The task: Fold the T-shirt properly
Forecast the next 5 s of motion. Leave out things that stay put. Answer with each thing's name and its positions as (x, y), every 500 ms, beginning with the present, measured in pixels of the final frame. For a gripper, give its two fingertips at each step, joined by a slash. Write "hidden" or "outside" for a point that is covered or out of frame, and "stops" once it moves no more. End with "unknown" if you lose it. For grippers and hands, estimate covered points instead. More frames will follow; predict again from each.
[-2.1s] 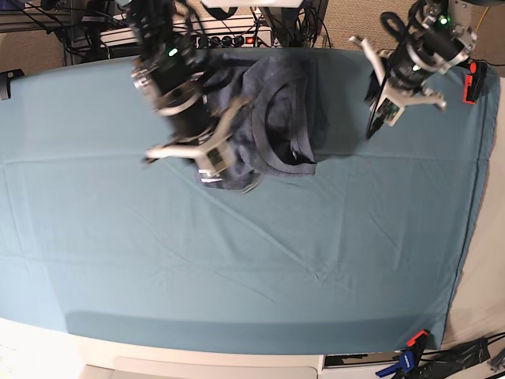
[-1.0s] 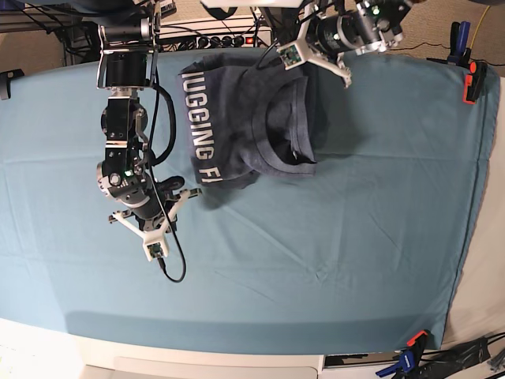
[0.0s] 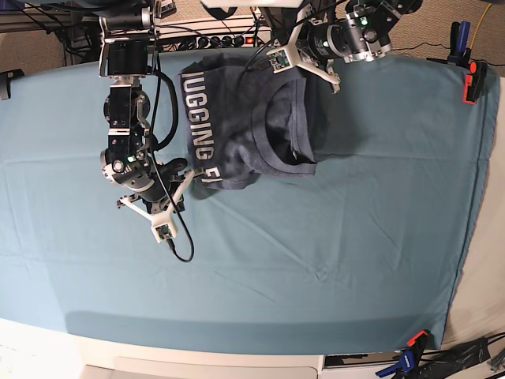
robot's left gripper: (289, 63)/(289, 62) (294, 65)/(294, 64) (276, 78)/(275, 77) (282, 70)/(281, 69) (299, 51)/(298, 50) (296, 61)/(295, 60) (317, 61)/(317, 60) (302, 67)/(302, 66) (286, 67)/(286, 66) (270, 72)/(270, 72) (284, 93)/(284, 92)
robot's right gripper: (180, 200)/(180, 200) (180, 199)/(180, 199) (180, 192)/(180, 192) (181, 191)/(180, 191) (181, 191)/(181, 191) (181, 191)/(181, 191) (177, 191)/(177, 191) (178, 191)/(177, 192) (182, 191)/(182, 191) (196, 186)/(195, 186) (198, 169)/(198, 169)

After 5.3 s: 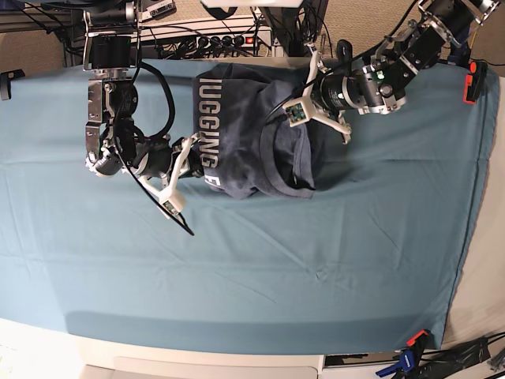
dark blue T-shirt with white lettering: (259, 131) (282, 141) (311, 140) (323, 129) (327, 126) (325, 132) (325, 132) (325, 132) (327, 129) stops
robot's left gripper: (299, 107)/(299, 106) (323, 150)/(322, 149) (365, 182)/(364, 181) (394, 208)/(394, 207) (397, 208)/(396, 207) (427, 217)/(426, 216) (390, 162)/(389, 162) (374, 161)/(373, 160) stops
robot's right gripper: (205, 163)/(204, 163) (228, 139)/(228, 139) (264, 112)/(264, 112) (285, 83)/(285, 84) (298, 76)/(298, 76) (245, 144)/(245, 144) (225, 148)/(224, 148) (236, 125)/(235, 125) (279, 124)/(278, 124) (287, 79)/(287, 79) (269, 101)/(269, 101)

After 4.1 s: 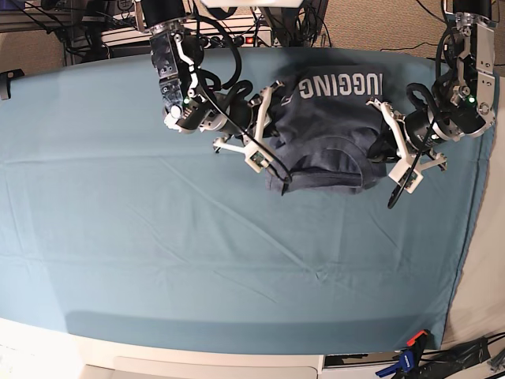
robot's left gripper: (374, 161)/(374, 160) (374, 161)/(374, 160) (374, 161)/(374, 160) (375, 153)/(374, 153) (363, 116)/(363, 115) (346, 114)/(345, 113) (350, 113)/(349, 112) stops
robot's right gripper: (280, 120)/(280, 121) (284, 78)/(284, 78) (261, 120)/(261, 120) (270, 164)/(270, 164) (298, 160)/(298, 160) (328, 91)/(327, 92) (355, 72)/(355, 72) (297, 122)/(297, 122) (270, 161)/(270, 161) (297, 104)/(296, 105) (218, 104)/(217, 104)

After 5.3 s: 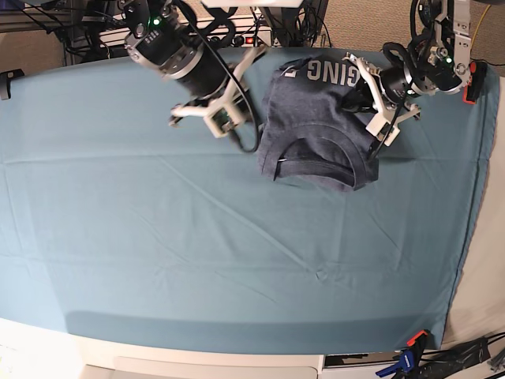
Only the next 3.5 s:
robot's left gripper: (349, 110)/(348, 109) (349, 110)/(348, 110) (350, 112)/(349, 111) (449, 119)/(448, 119) outside outside outside (322, 2)/(322, 2)
robot's right gripper: (250, 118)/(249, 118) (282, 80)/(282, 80) (204, 120)/(204, 120) (162, 99)/(162, 100) (93, 12)/(93, 12) outside outside (182, 1)/(182, 1)

